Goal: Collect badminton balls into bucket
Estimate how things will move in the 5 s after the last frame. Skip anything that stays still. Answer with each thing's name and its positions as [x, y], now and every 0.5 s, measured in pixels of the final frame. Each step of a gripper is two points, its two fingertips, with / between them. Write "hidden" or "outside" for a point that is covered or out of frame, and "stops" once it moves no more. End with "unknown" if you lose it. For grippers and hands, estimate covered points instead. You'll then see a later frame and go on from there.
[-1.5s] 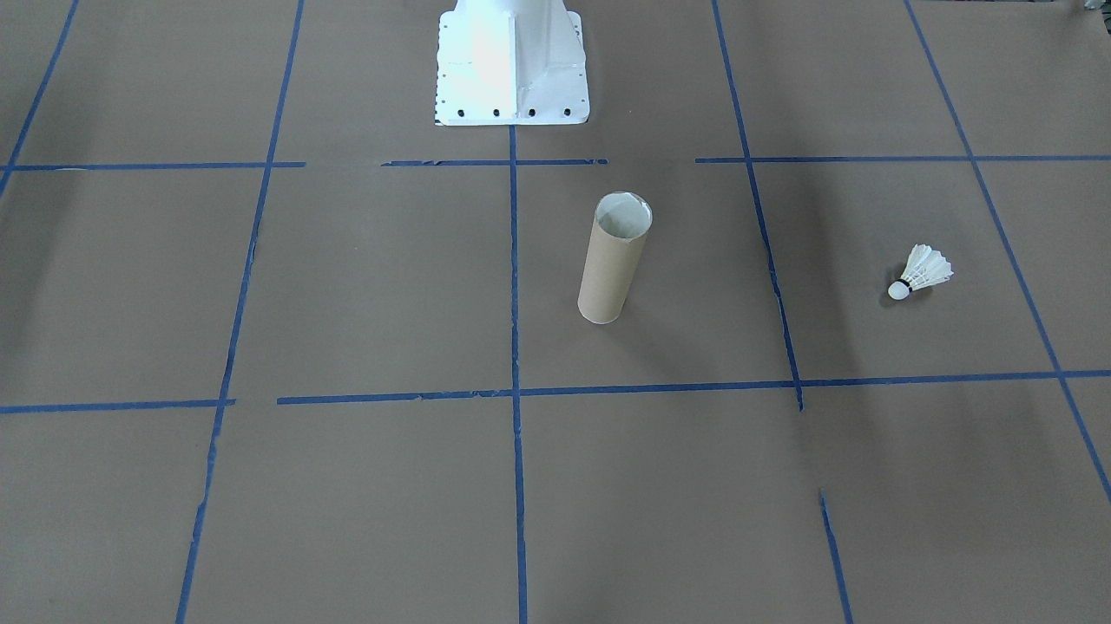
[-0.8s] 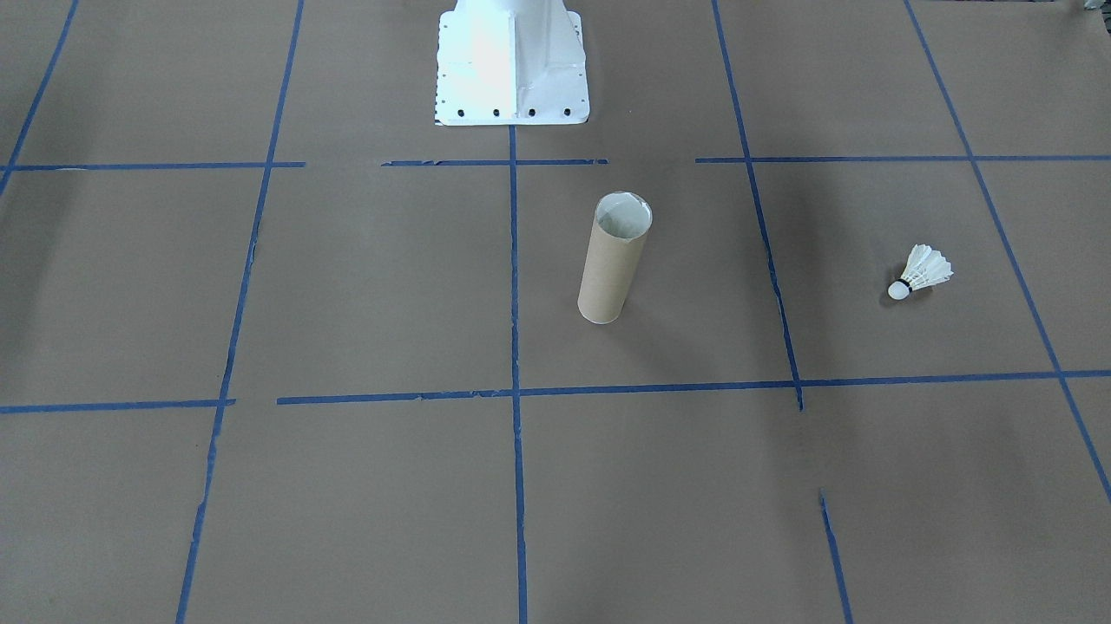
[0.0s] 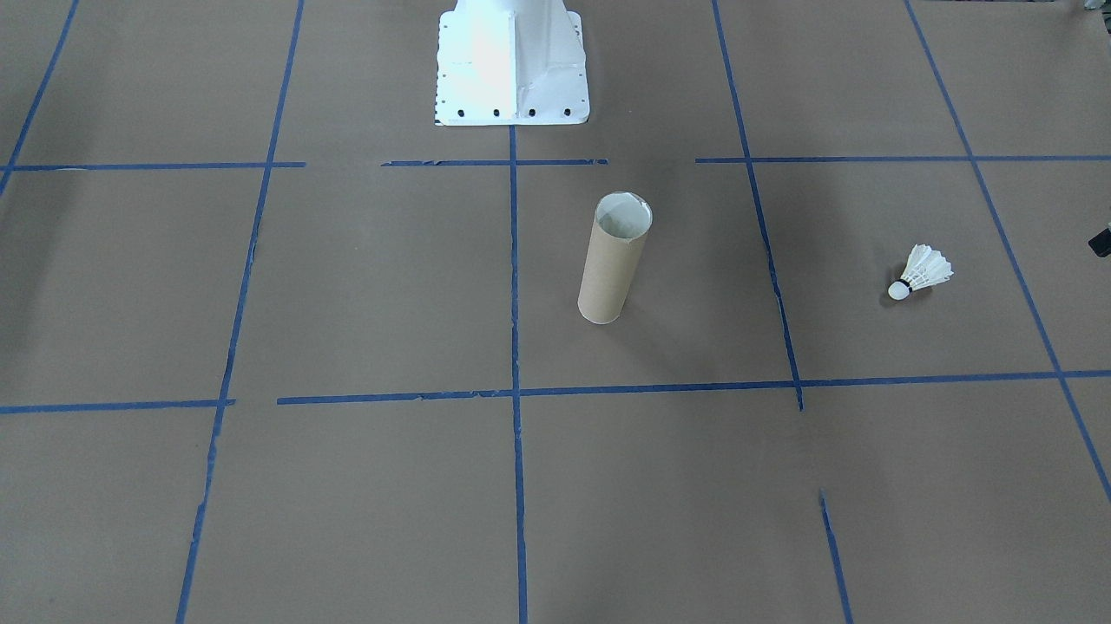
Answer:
white feather shuttlecock: [922, 270] [922, 270] [922, 270] [922, 270] [922, 270] [922, 270] [921, 268] [898, 241] [855, 193] [812, 144] [768, 114]
black two-finger gripper: [1092, 250]/[1109, 250] [1049, 251]/[1072, 251] [1006, 252]/[1033, 252] [970, 255]/[998, 255] [943, 258]/[968, 260] [916, 262]/[938, 265] [908, 264]/[920, 268] [887, 238]/[892, 242] [844, 187]/[848, 191] [801, 135]/[804, 140] [756, 101]/[759, 106]

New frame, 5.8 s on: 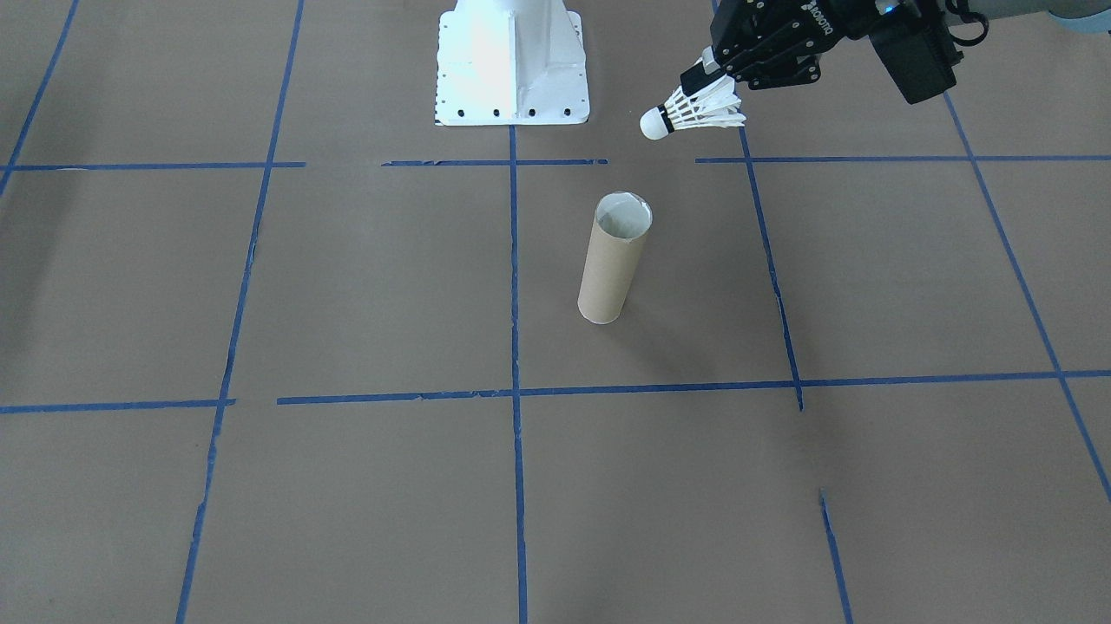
white feather shuttlecock: [698, 106] [673, 121] [652, 120] [636, 119] [639, 127] [639, 138] [634, 157] [633, 173] [643, 178] [640, 190] [627, 208]
black two-finger gripper: [682, 85]/[687, 90] [656, 100]/[661, 106] [631, 102]/[636, 107] [611, 105]/[616, 108] [611, 119]/[616, 120] [610, 135]/[615, 135] [605, 159]/[611, 159] [603, 178]/[610, 178] [615, 183]/[622, 182] [608, 181]/[635, 181] [588, 172]/[650, 176]

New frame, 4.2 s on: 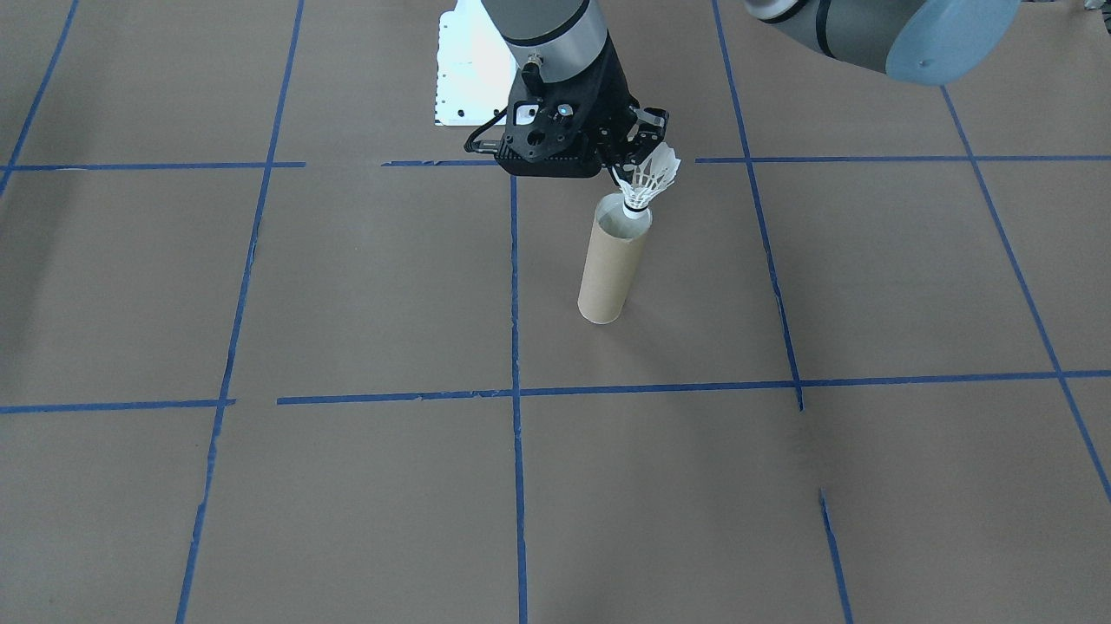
white feather shuttlecock: [647, 180] [634, 198] [621, 215] stops
black two-finger gripper: [620, 185]/[627, 184] [599, 177]/[642, 178] [584, 169]/[660, 175] [707, 202]/[787, 216] [831, 234]/[913, 257] [955, 267]/[1040, 299] outside outside outside outside outside

